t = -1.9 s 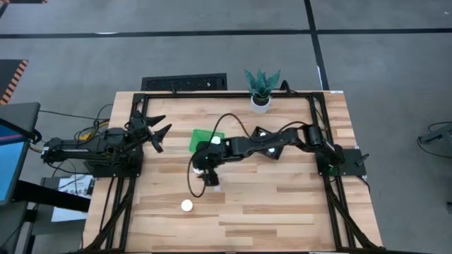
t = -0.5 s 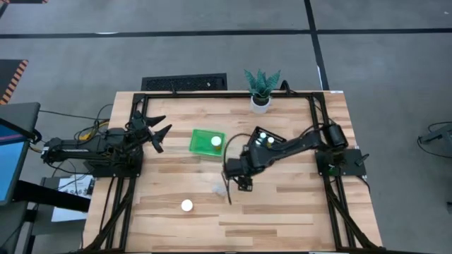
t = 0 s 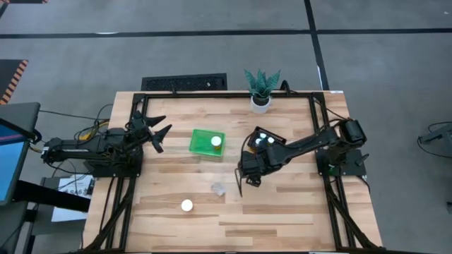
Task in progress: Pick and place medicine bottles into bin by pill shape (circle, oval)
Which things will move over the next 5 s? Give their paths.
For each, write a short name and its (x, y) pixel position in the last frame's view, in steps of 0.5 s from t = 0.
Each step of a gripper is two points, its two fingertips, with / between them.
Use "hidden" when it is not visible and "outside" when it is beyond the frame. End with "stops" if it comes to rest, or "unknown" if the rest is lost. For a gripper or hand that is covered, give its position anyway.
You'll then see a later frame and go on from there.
right gripper: (251, 174)/(248, 162) (258, 172)/(255, 161) (257, 174)/(254, 162) (253, 175)/(249, 163) (253, 176)/(249, 165) (257, 179)/(252, 168) (259, 180)/(254, 169) (259, 179)/(252, 169) (259, 178)/(250, 169) (257, 176)/(247, 168) (256, 176)/(246, 168)

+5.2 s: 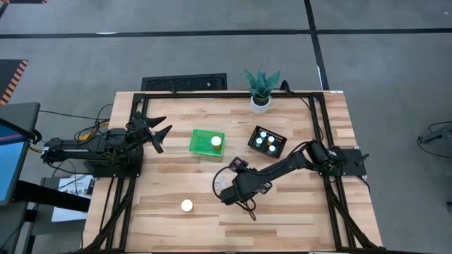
right gripper: (256, 177)/(246, 169) (252, 174)/(248, 163) (244, 174)/(242, 162) (243, 174)/(241, 162) (241, 177)/(239, 165) (240, 178)/(238, 166) (237, 173)/(235, 161) (225, 152)/(224, 140) (214, 136)/(214, 124) (208, 140)/(208, 129) (206, 143)/(206, 132)

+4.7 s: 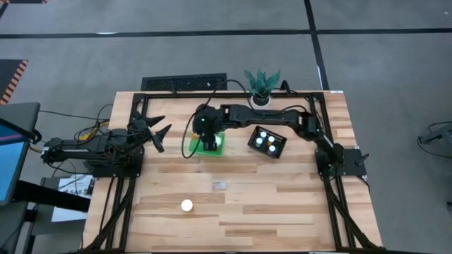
right gripper: (206, 142)/(206, 131) (206, 145)/(206, 133) (207, 146)/(206, 134) (207, 148)/(206, 131) (207, 150)/(206, 131) (207, 157)/(204, 137) (201, 205)/(191, 184) (195, 212)/(187, 193) (193, 211)/(187, 197) (192, 210)/(187, 199) (197, 193)/(194, 181)

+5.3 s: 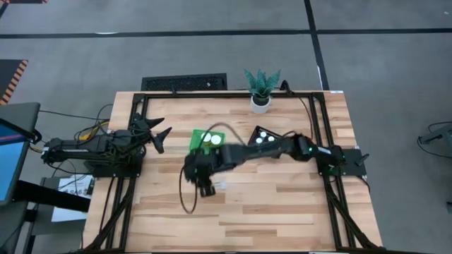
right gripper: (201, 182)/(198, 170) (202, 155)/(201, 144) (200, 150)/(199, 138) (199, 149)/(198, 138) (198, 150)/(198, 139) (199, 151)/(198, 139) (200, 151)/(198, 139) (200, 153)/(199, 137) (209, 148)/(208, 130) (217, 156)/(216, 137) (221, 176)/(219, 157)

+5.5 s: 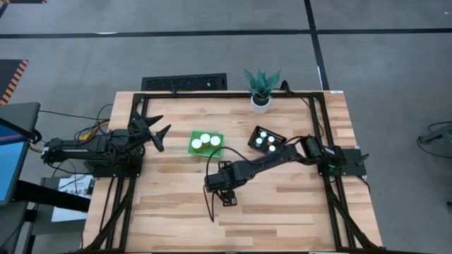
right gripper: (225, 195)/(221, 176) (227, 193)/(224, 177) (230, 186)/(227, 175) (230, 171)/(228, 163) (230, 159)/(228, 151) (238, 165)/(235, 157) (246, 171)/(242, 164) (253, 175)/(248, 169) (255, 172)/(251, 164) (257, 169)/(255, 160) (258, 164)/(258, 155)

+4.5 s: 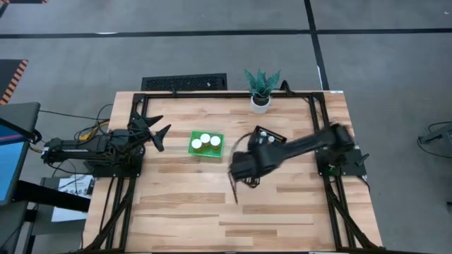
small clear bottle: hidden hidden hidden hidden hidden (271, 163) (271, 163) (269, 166) (246, 173) hidden hidden
right gripper: (257, 169)/(255, 160) (258, 164)/(258, 155) (258, 164)/(257, 156) (269, 165)/(268, 157) (271, 167)/(272, 159) (272, 168)/(276, 161) (272, 167)/(276, 160) (270, 170)/(274, 163) (249, 176)/(246, 165) (235, 161)/(232, 151) (224, 157)/(222, 149)

